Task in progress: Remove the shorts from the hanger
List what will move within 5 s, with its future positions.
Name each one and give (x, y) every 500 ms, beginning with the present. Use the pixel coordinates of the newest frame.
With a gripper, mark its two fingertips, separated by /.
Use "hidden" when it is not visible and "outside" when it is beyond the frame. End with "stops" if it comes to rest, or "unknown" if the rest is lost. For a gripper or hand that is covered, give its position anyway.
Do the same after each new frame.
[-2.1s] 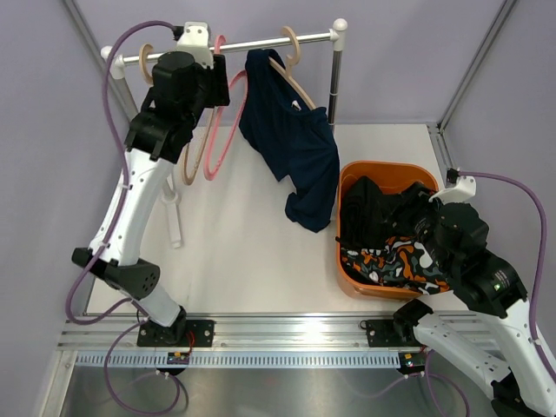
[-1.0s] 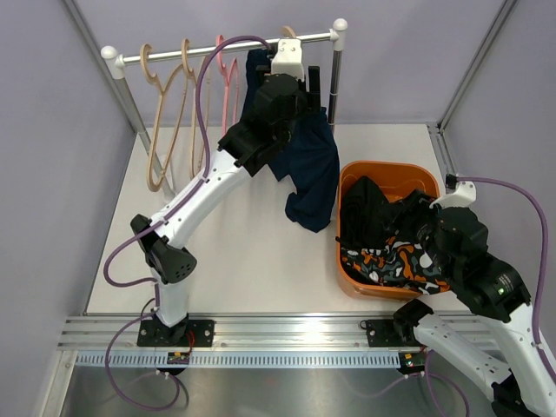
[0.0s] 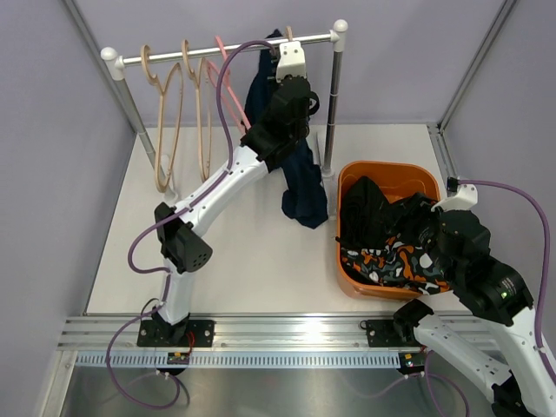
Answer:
navy blue shorts: (288, 137) (274, 163) (260, 185) (248, 216) (243, 240) (244, 238) (253, 233) (251, 238) (256, 252) (361, 204) (450, 183)
beige plastic hanger: (286, 87) (277, 109) (270, 127) (264, 161) (260, 183) (260, 184) (266, 180) (263, 169) (262, 150) (261, 144) (264, 143)
robot's left gripper: (286, 80)/(290, 79) (280, 79)/(281, 79) (266, 84)/(268, 84) (268, 150)/(269, 151) (260, 178)/(262, 178) (253, 187)/(254, 188) (250, 194)/(251, 195) (243, 190)/(244, 191) (245, 155)/(247, 155) (248, 143)/(249, 143) (262, 142)/(263, 143)
robot's right gripper: (383, 208)/(401, 214) (381, 209)/(399, 214) (375, 204)/(394, 209) (331, 183)/(350, 186) (291, 175)/(309, 175) (304, 157)/(304, 157) (330, 140)/(330, 140) (322, 157)/(322, 157) (256, 220)/(256, 220) (385, 97)/(385, 97) (468, 106)/(468, 106)

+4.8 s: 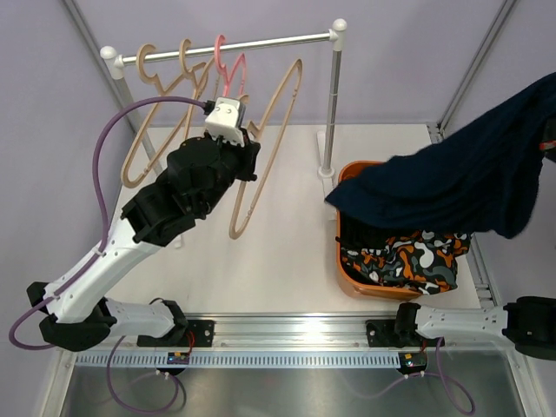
navy blue shorts: (460, 176) (428, 197) (395, 217) (376, 230) stops
beige plastic hanger: (263, 146) (265, 137) (267, 128) (267, 115) (269, 90) (273, 77) (279, 73) (278, 70) (274, 79) (270, 92) (264, 100)
robot's left gripper: (257, 144)/(258, 144) (268, 137)/(270, 137) (271, 127)/(272, 127) (267, 105)/(269, 105) (266, 81)/(268, 81) (272, 69)/(273, 69) (276, 70)/(277, 70) (272, 68)/(274, 68) (271, 67)/(275, 67) (268, 69)/(278, 69) (258, 69)/(293, 76)
robot's right gripper: (551, 85)/(551, 85) (392, 127)/(392, 127) (370, 215)/(370, 215) (359, 224)/(370, 229) (363, 200)/(384, 207) (369, 200)/(392, 205) (368, 200)/(392, 205) (367, 202)/(390, 207) (367, 203)/(390, 208) (367, 203)/(390, 208) (369, 203)/(397, 209)

